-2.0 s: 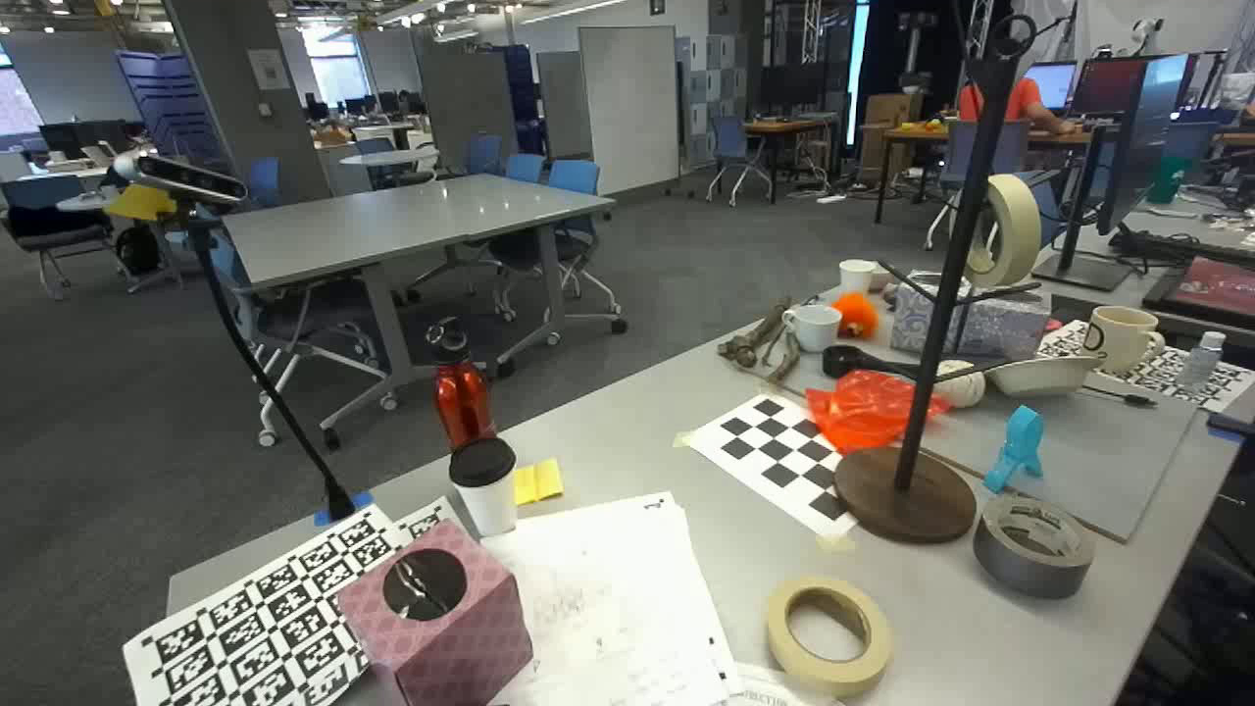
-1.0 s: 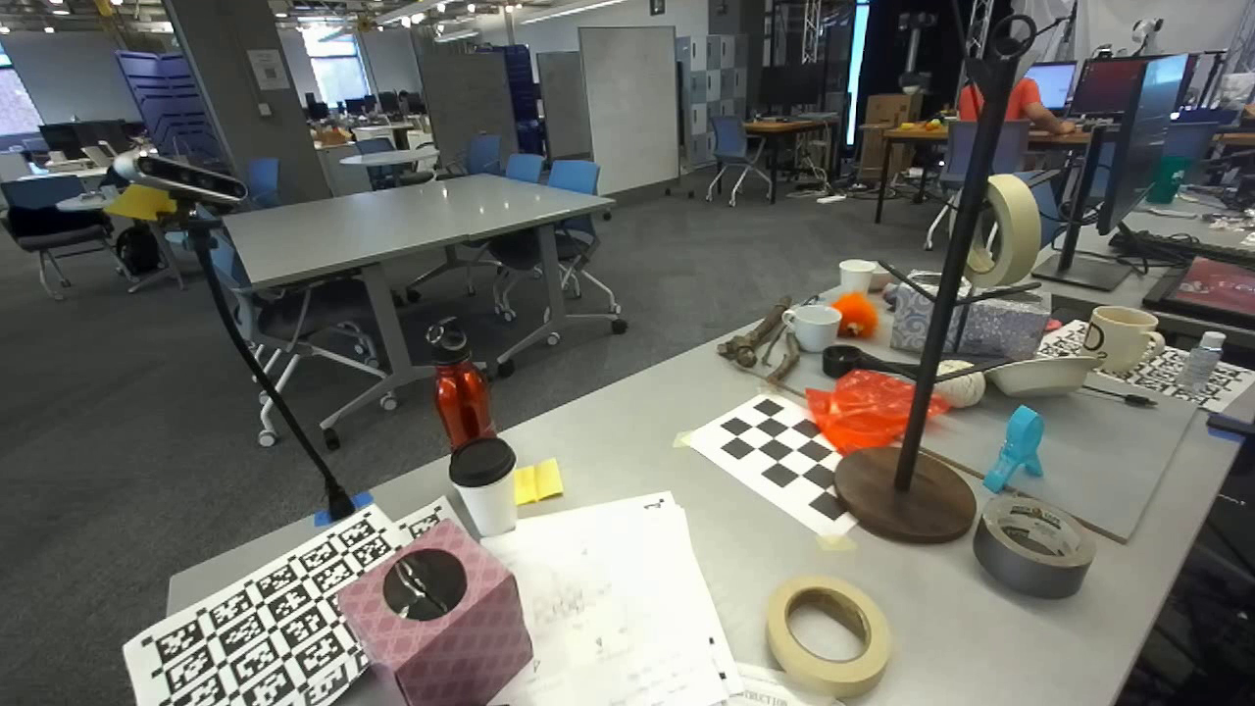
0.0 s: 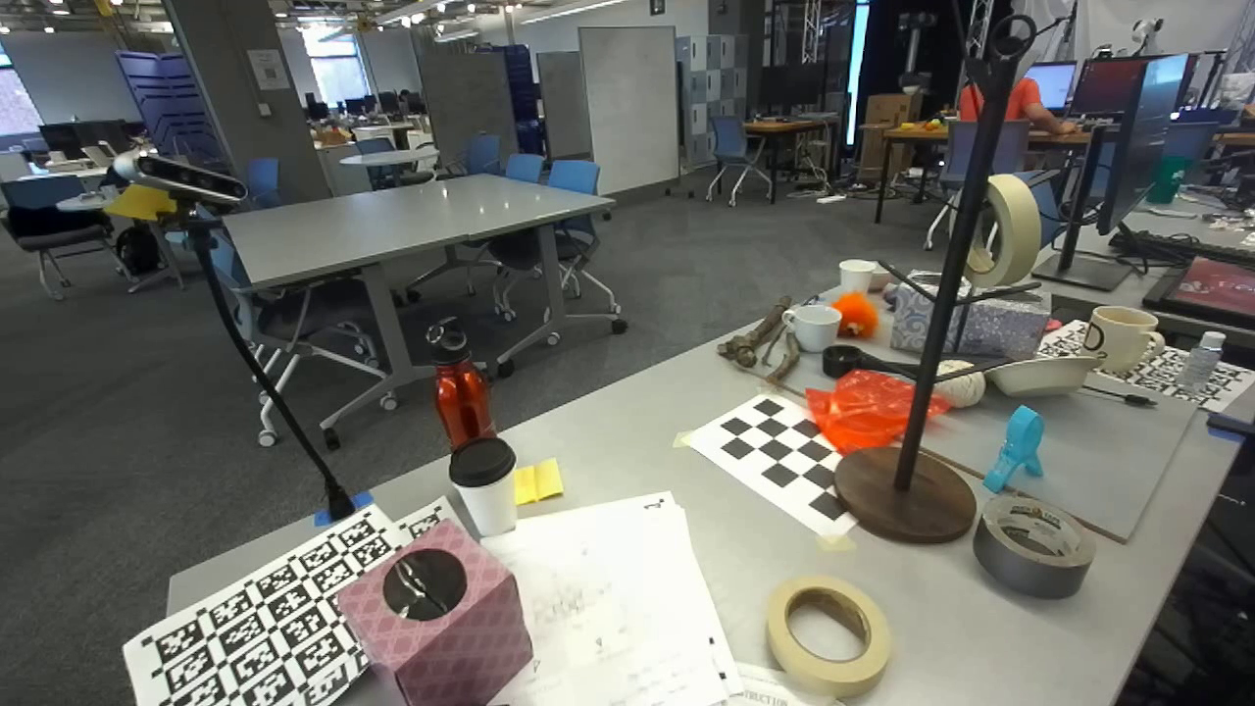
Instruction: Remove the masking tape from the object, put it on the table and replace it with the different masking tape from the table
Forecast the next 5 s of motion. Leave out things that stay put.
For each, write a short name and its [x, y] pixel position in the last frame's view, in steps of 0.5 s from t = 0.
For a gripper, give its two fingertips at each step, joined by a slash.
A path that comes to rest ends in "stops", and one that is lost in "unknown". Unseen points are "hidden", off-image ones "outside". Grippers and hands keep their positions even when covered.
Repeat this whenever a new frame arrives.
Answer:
gripper: outside outside outside outside outside/[1239, 226] outside/[1234, 235] [1224, 226]/[1160, 266] [1164, 223]/[1088, 259] [1120, 216]/[1040, 247] [1089, 218]/[1005, 248] [1061, 227]/[980, 254]

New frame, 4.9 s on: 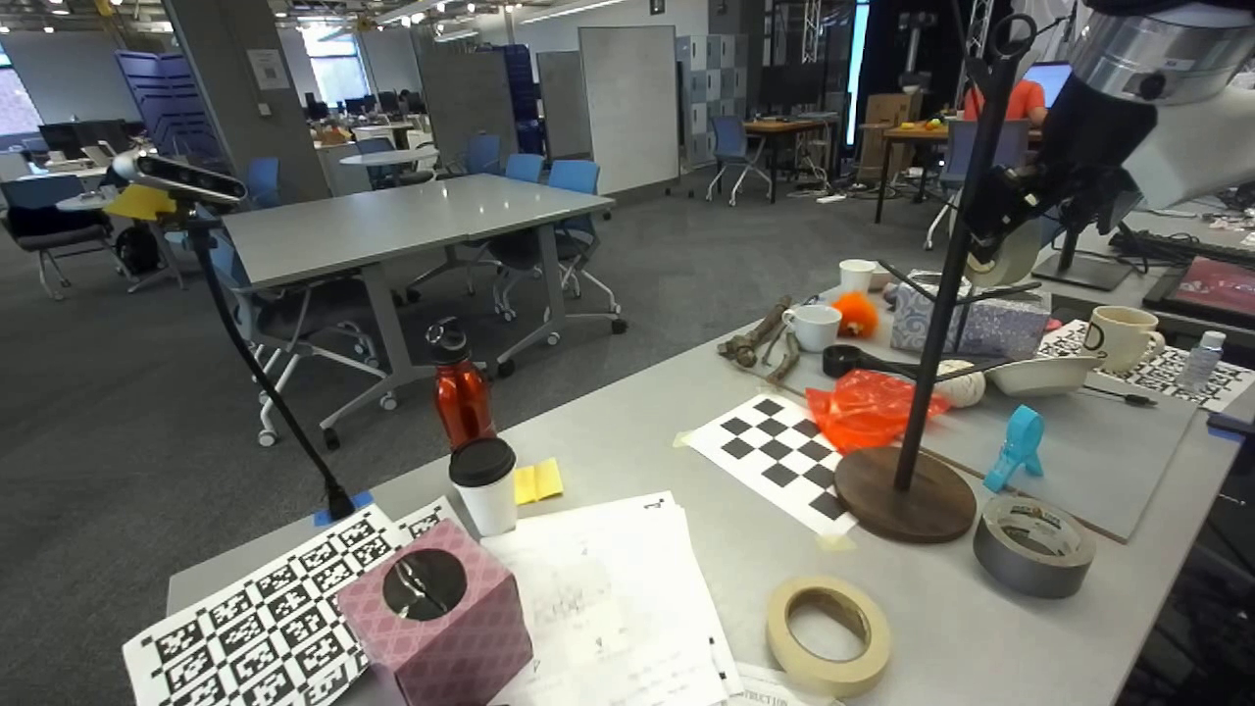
cream masking tape roll: [1004, 233] [1012, 226] [1019, 218] [1032, 208] [1064, 186] [1095, 165] [1132, 186] [1174, 243] [1195, 341] [1148, 388] [1057, 406]
gripper: [1066, 226]/[982, 254] [1032, 240]/[992, 252] [1032, 237]/[1005, 244] [1066, 207]/[1037, 215] [1105, 193]/[1072, 201] [1112, 187]/[1077, 195] [1213, 142]/[1174, 150] [1252, 219]/[1214, 225] outside/[1239, 354] [1234, 406]/[1206, 412] [1108, 411]/[1083, 417]

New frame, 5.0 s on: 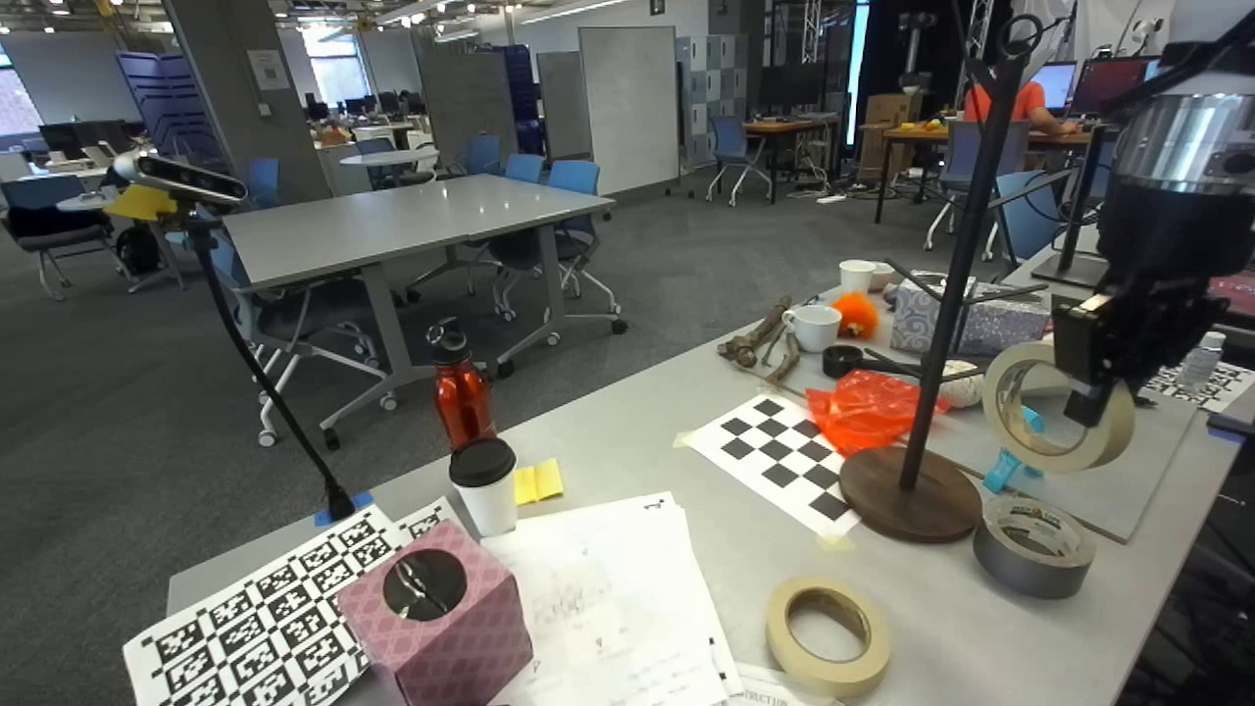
cream masking tape roll: [1057, 406] [997, 446] [957, 486] [937, 521] [938, 538] [941, 553] [995, 582] [1124, 626] hidden hidden hidden
gripper: [1108, 411]/[1083, 417] [1041, 449]/[1018, 458] [999, 490]/[977, 501] [976, 529]/[955, 540] [944, 552]/[921, 561] [938, 556]/[904, 571] [962, 537]/[891, 566] [986, 514]/[915, 538] [1003, 482]/[935, 505] [1026, 464]/[962, 491] [1039, 460]/[978, 491]

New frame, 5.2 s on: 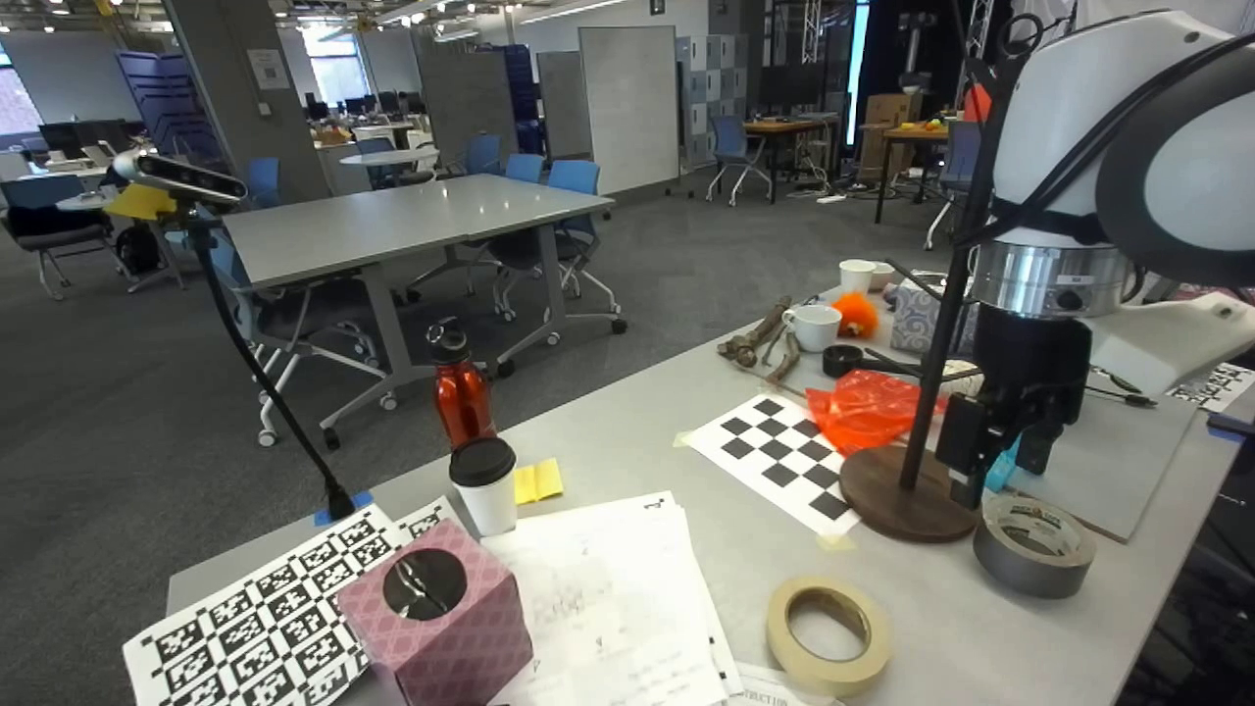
tan masking tape roll: [828, 635] [828, 635] [828, 635] [828, 635] [828, 635] [828, 635] [828, 633] [831, 624] [834, 615] [861, 587] [931, 560]
gripper: [1029, 467]/[969, 500] [1000, 512]/[943, 553] [992, 518]/[935, 560] [957, 544]/[899, 582] [933, 581]/[874, 617] [915, 589]/[856, 623] [900, 583]/[842, 615] [883, 593]/[844, 615] [871, 593]/[856, 601] [897, 566]/[881, 574] [969, 543]/[952, 550]

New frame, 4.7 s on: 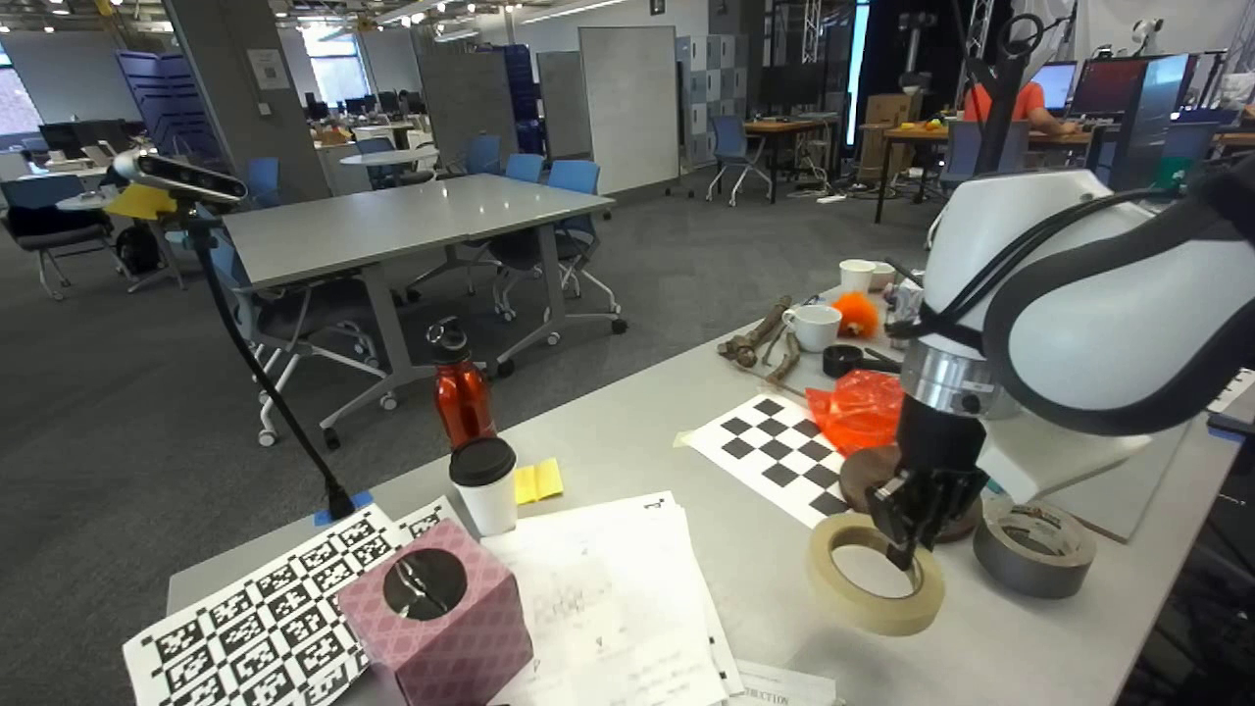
tan masking tape roll: [875, 573] [957, 553] [1021, 517] [1065, 479] [1086, 439] [1109, 396] [1146, 358] [1190, 324] [1154, 279] [1085, 288] [1033, 316]
gripper: [916, 555]/[899, 562] [1001, 535]/[983, 542] [1091, 486]/[1071, 489] [1104, 487]/[1084, 491] [1128, 456]/[1106, 458] [1163, 398]/[1140, 397] [1206, 367]/[1181, 365] outside/[1231, 333] [1216, 295]/[1192, 290] [1134, 310]/[1113, 304] [1084, 336]/[1062, 329]

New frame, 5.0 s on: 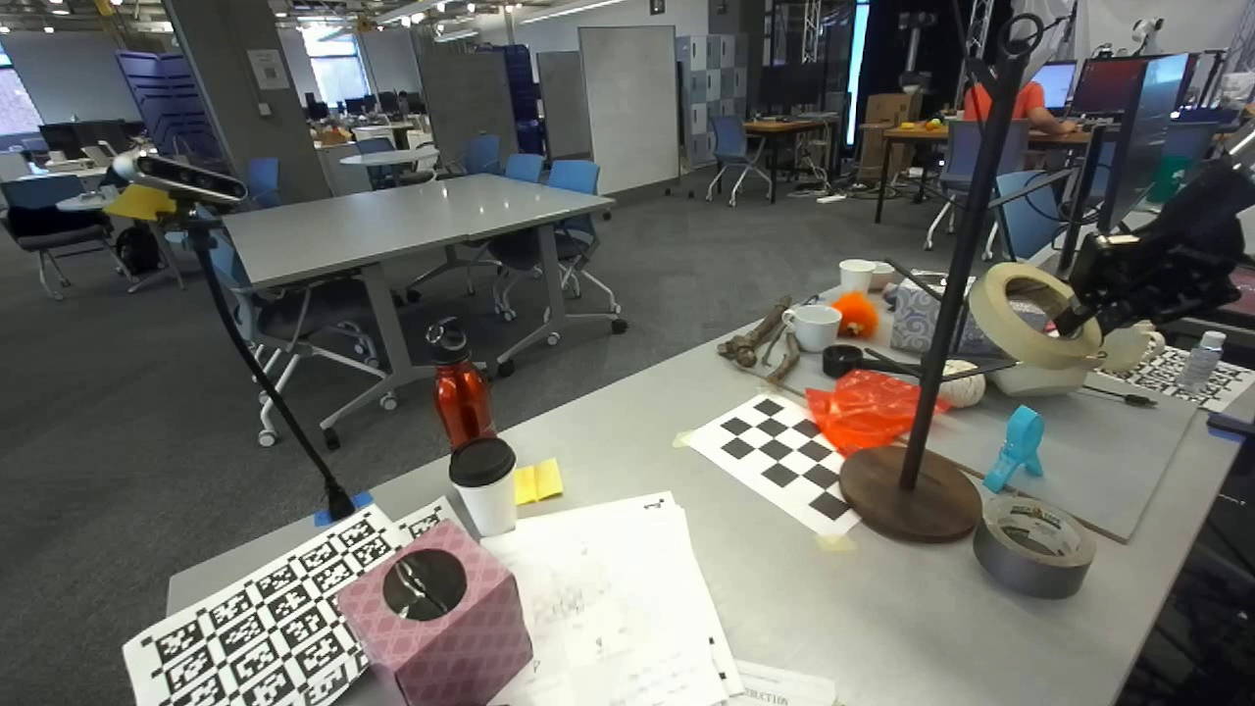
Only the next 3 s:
tan masking tape roll: [1033, 316] [995, 322] [977, 326] stops
gripper: [1084, 336]/[1062, 329] [1104, 351]/[1039, 331] [1132, 366]/[1049, 343] [1181, 358]/[1095, 340] [1204, 307]/[1123, 290] [1213, 286]/[1134, 269] [1213, 286]/[1134, 269]

